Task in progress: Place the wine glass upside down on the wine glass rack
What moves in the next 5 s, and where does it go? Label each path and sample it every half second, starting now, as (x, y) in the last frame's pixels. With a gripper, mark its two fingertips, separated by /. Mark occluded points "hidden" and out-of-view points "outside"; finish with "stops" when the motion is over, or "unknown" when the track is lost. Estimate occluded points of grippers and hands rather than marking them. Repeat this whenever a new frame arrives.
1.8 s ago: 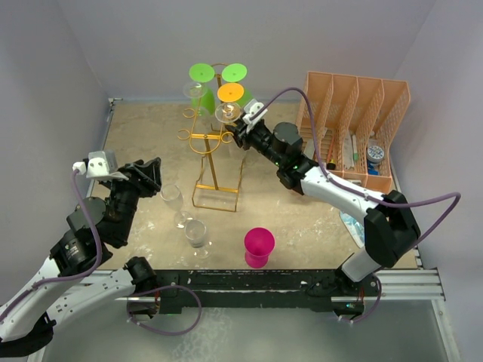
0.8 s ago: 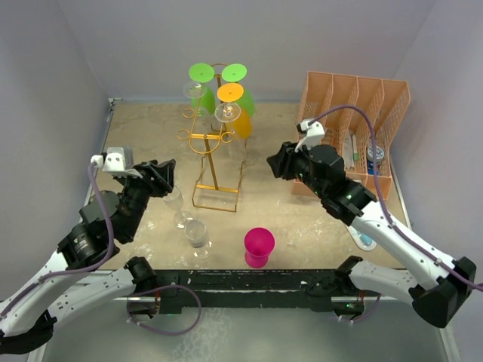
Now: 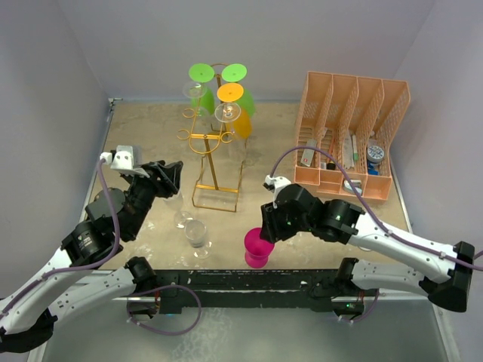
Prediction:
pink wine glass: (258, 247) (258, 241) (270, 212) (298, 170) (309, 146) (287, 147) (276, 145) (261, 148) (251, 146) (244, 146) (244, 159)
robot's left gripper: (166, 160)/(181, 161) (167, 160)/(182, 162) (183, 157)/(198, 160) (234, 151)/(243, 156) (245, 135)/(246, 134) (257, 133)/(254, 129) (245, 123)/(242, 121) (240, 120)/(238, 118) (238, 119)/(238, 119) (228, 108)/(229, 109) (255, 144)/(256, 146)
robot's right gripper: (261, 235)/(270, 230) (268, 233)/(268, 233) (279, 210)/(279, 210) (315, 172)/(315, 172) (324, 149)/(324, 149) (298, 151)/(298, 151) (284, 152)/(284, 152) (273, 157)/(273, 157) (259, 166)/(264, 162) (281, 161)/(291, 159) (292, 144)/(297, 142)

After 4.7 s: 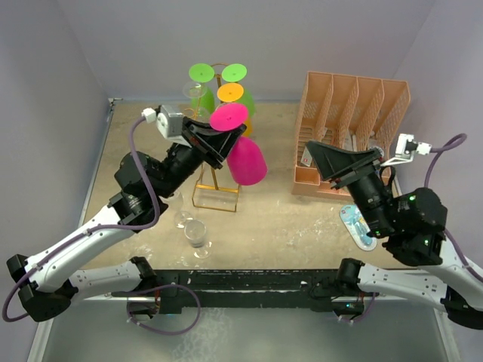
pink wine glass: (241, 149) (247, 169) (242, 178) (247, 173) (263, 166) (252, 158) (241, 149) (238, 147) (237, 149) (236, 150) (234, 153)
robot's left gripper: (242, 123)/(243, 124) (258, 157)/(259, 158) (257, 169)/(257, 170) (250, 164)/(254, 176) (228, 155)/(237, 168) (183, 142)/(196, 148) (168, 144)/(182, 147) (166, 146)/(180, 148) stops
robot's right gripper: (304, 141)/(310, 141) (276, 150)/(282, 147) (245, 161)/(249, 160) (249, 163)/(250, 163) (265, 154)/(265, 154) (253, 137)/(253, 137) (234, 131)/(234, 131) (231, 125)/(231, 125) (227, 127)/(229, 128) (222, 122)/(229, 127) (216, 125)/(226, 128)

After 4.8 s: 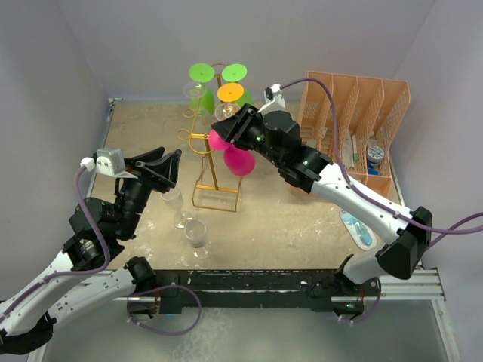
clear champagne flute: (176, 204) (176, 204) (176, 204) (176, 204) (176, 204) (176, 204) (176, 204) (176, 204) (174, 204) (171, 188) (156, 155)
robot's left gripper: (165, 146)/(179, 149) (165, 147)/(179, 149) (165, 147)/(179, 150) (165, 147)/(179, 150) (154, 160)/(170, 156) (108, 154)/(123, 145) (81, 156)/(92, 145) (87, 158)/(97, 148) (84, 159)/(93, 148) (92, 159)/(100, 149) (102, 157)/(104, 147)
robot's right gripper: (215, 125)/(224, 128) (218, 124)/(231, 127) (222, 124)/(235, 128) (230, 119)/(243, 124) (235, 127)/(248, 125) (177, 171)/(190, 160) (160, 202)/(168, 194) (155, 202)/(164, 194) (162, 197)/(163, 196) (165, 175)/(165, 175) (159, 136)/(159, 136)

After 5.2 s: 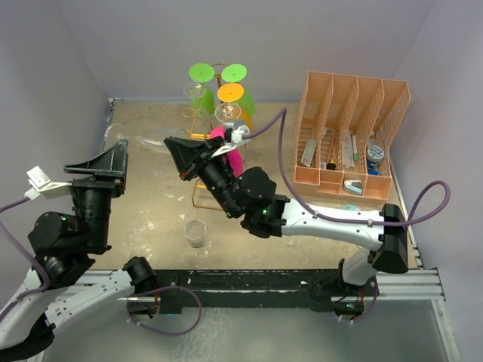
clear champagne flute: (149, 139) (155, 127) (153, 136) (156, 141) (152, 138) (150, 131) (147, 114) (131, 99) hidden (163, 120) (176, 129)
robot's left gripper: (125, 151)/(125, 140) (140, 138)/(133, 128) (148, 129)/(146, 125) (139, 127)/(136, 124) (136, 121)/(136, 121) (142, 115)/(142, 115) (132, 90)/(134, 89) (122, 83)/(123, 83) (123, 85)/(124, 85) (166, 109)/(167, 110) (179, 119)/(180, 120)
robot's right gripper: (168, 137)/(168, 136) (187, 126)/(187, 126) (186, 136)/(186, 136) (193, 139)/(193, 139) (192, 140)/(192, 140) (197, 150)/(205, 146) (234, 143)/(242, 141) (241, 152)/(250, 151) (252, 158)/(260, 158) (259, 160)/(265, 161) (251, 164)/(258, 163)

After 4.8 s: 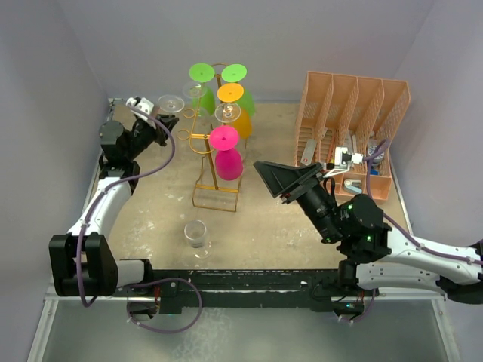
clear champagne flute: (175, 130) (178, 127) (183, 129) (186, 131) (188, 132) (192, 132) stops
robot's left gripper: (176, 117)/(177, 117) (182, 112)/(182, 113) (188, 115)/(188, 116) (189, 120)/(190, 120) (191, 121)/(191, 122) (197, 120)/(197, 121) (194, 120)/(198, 125) (175, 124)/(189, 132) (151, 141)/(168, 144) (103, 144)/(131, 136) (89, 156)/(118, 142)
robot's right gripper: (256, 162)/(262, 161) (250, 164)/(257, 163) (250, 164)/(257, 163) (250, 164)/(257, 163) (253, 163)/(260, 162) (253, 163)/(260, 162) (254, 163)/(260, 162) (254, 166)/(262, 164) (229, 178)/(241, 175) (192, 208)/(206, 197) (188, 241)/(196, 231)

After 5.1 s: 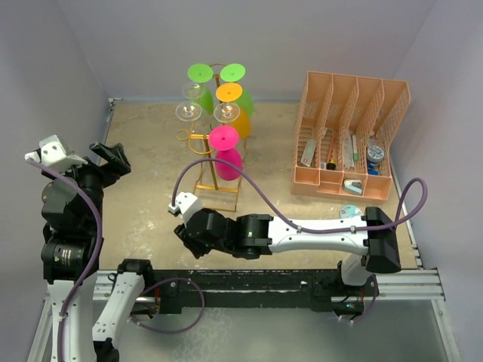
clear wine glass: hidden hidden hidden (193, 201) (178, 183) (157, 171) (148, 167) (142, 160) (136, 155) (136, 149) (142, 137)
robot's left gripper: (90, 157)/(119, 144) (94, 158)/(123, 145) (102, 156)/(130, 145) (108, 178)/(128, 164) (111, 199)/(113, 187) (129, 183)/(121, 169) (135, 158)/(129, 150) (130, 146)/(125, 141) (132, 140)/(126, 134) (127, 134)/(126, 134) (131, 121)/(131, 120)
robot's right gripper: (186, 243)/(194, 233) (182, 241)/(186, 237) (184, 232)/(186, 231) (195, 204)/(197, 203) (182, 184)/(184, 183) (167, 173)/(168, 172) (168, 175)/(169, 174) (151, 172)/(152, 170) (155, 161)/(156, 160) (155, 158)/(158, 156) (182, 168)/(195, 159)

